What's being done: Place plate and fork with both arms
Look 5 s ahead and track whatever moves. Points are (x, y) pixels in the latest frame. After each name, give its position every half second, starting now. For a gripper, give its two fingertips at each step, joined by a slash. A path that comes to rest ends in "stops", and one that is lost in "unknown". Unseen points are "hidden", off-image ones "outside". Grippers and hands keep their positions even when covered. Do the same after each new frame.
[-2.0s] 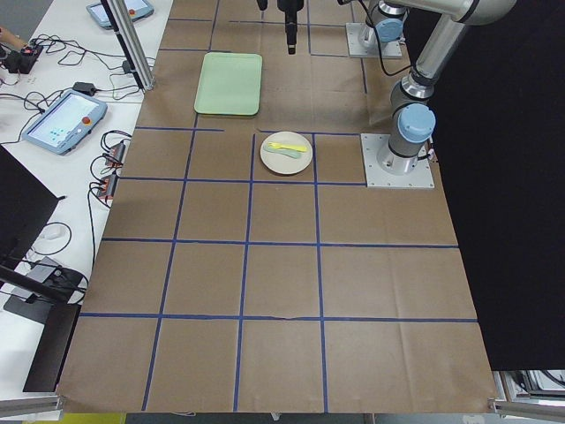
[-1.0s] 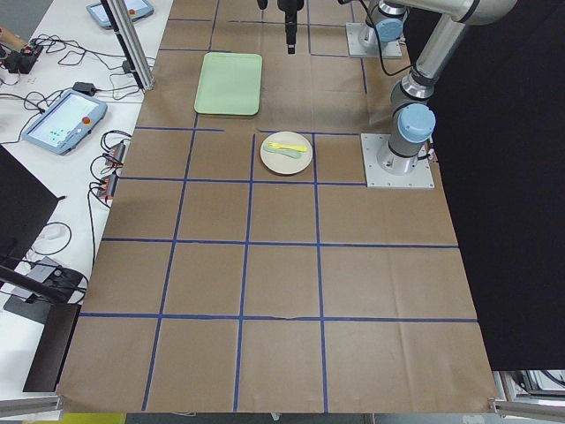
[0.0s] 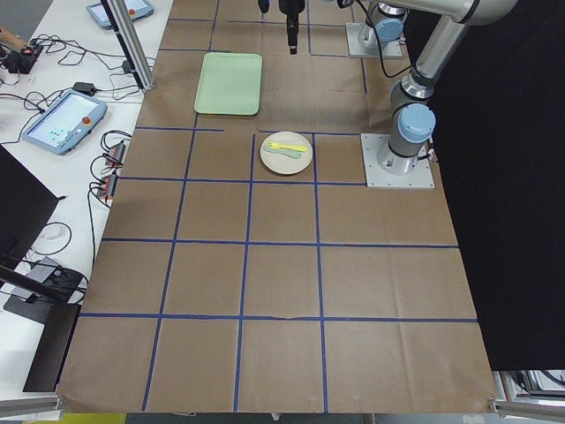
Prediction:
robot's left gripper: (293, 55)/(294, 37) (293, 55)/(293, 37) (289, 70)/(289, 51) (286, 105)/(286, 84) (286, 142)/(286, 119) (285, 163)/(284, 140) (278, 175)/(279, 154) (279, 178)/(281, 160) (282, 175)/(283, 163) (284, 173)/(284, 164) (285, 169)/(285, 168)

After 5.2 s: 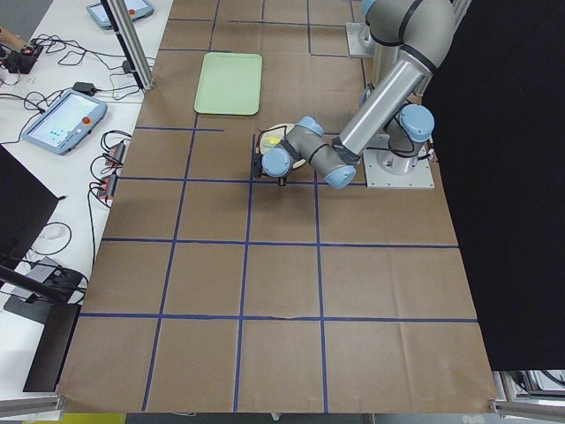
round cream plate: (284, 145) (275, 138) (261, 126) (234, 97) (223, 85) (218, 79) stops
yellow fork: (284, 141) hidden hidden hidden hidden hidden hidden (220, 79) stops
pale green spoon: (281, 147) hidden hidden hidden hidden hidden hidden (217, 85) stops
robot's left gripper: (285, 169)/(285, 168) (280, 166)/(280, 165) (266, 146)/(266, 145) (238, 118)/(238, 117) (218, 102)/(218, 101) (221, 98)/(221, 97) (223, 94)/(222, 91) (226, 93)/(226, 75) (246, 84)/(249, 65) (291, 66)/(293, 48) (302, 67)/(304, 49)
robot's right gripper: outside outside outside outside outside outside outside outside outside outside (248, 3)/outside

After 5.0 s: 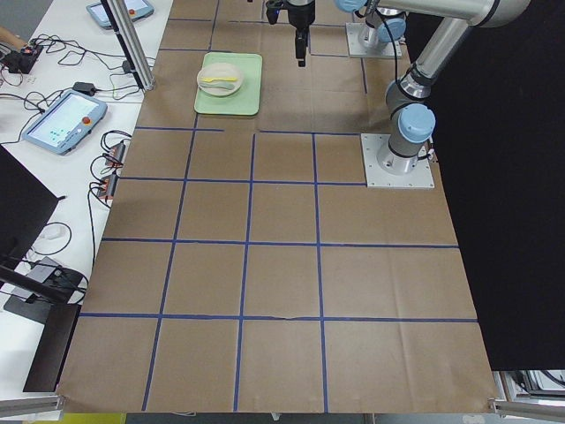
robot's right gripper: (246, 5)/outside (224, 37)/(224, 24) (219, 62)/(218, 49) (216, 73)/(216, 61) (218, 77)/(218, 65) (220, 77)/(220, 70) (221, 79)/(221, 72) stops

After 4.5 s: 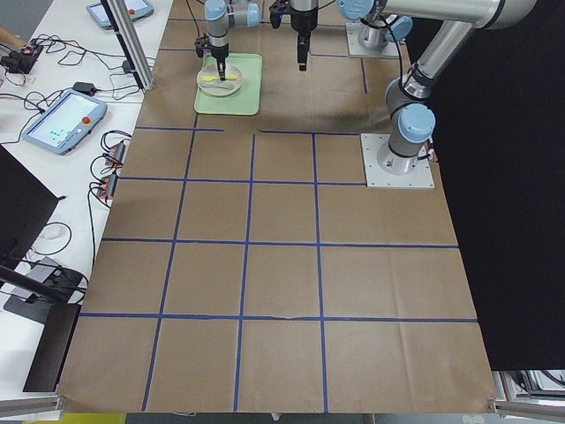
yellow fork: (220, 79) (219, 76) (219, 69) (220, 58) (222, 50) (227, 53) (228, 58) stops
robot's right gripper: (221, 79)/(221, 76) (220, 78)/(220, 75) (220, 71)/(220, 69) (222, 60)/(222, 57) (224, 51)/(225, 48) (229, 54)/(230, 51) (229, 60)/(229, 57) (227, 60)/(228, 54) (231, 50)/(233, 37) (249, 23)/(250, 11) outside

